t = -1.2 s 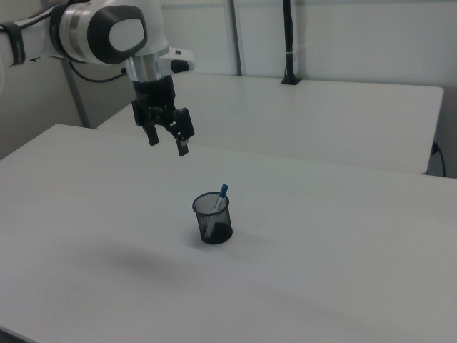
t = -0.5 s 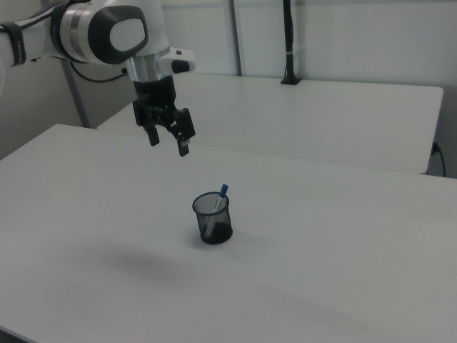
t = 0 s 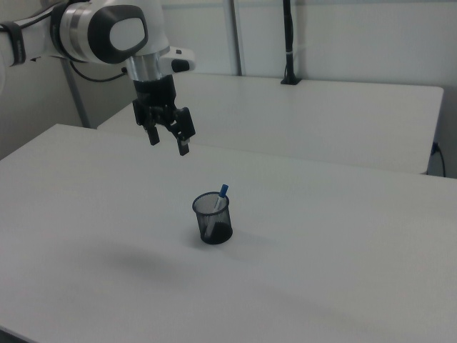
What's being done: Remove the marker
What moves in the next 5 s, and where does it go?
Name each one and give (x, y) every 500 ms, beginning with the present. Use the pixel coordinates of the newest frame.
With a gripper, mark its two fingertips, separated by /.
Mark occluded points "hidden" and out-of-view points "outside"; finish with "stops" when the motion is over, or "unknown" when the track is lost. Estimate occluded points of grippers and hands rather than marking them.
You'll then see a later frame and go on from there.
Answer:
blue and white marker: (216, 212) (216, 212) (216, 212) (216, 212) (217, 206) (217, 199) (210, 197) (172, 207) (134, 218) (133, 233) (137, 239)
gripper: (185, 153)/(158, 144) (196, 155)/(169, 146) (231, 172)/(206, 162) (233, 193)/(215, 187) (232, 192)/(222, 188) (230, 193)/(225, 191) (227, 162)/(222, 160) (182, 148)/(176, 146) (145, 197)/(140, 196) (144, 210)/(138, 209) (155, 206)/(134, 201)

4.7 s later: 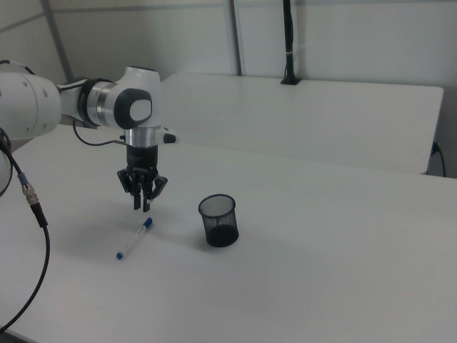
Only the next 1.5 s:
gripper: (147, 211)/(139, 209) (163, 188)/(136, 182) (162, 156)/(136, 150) (167, 149)/(141, 141)

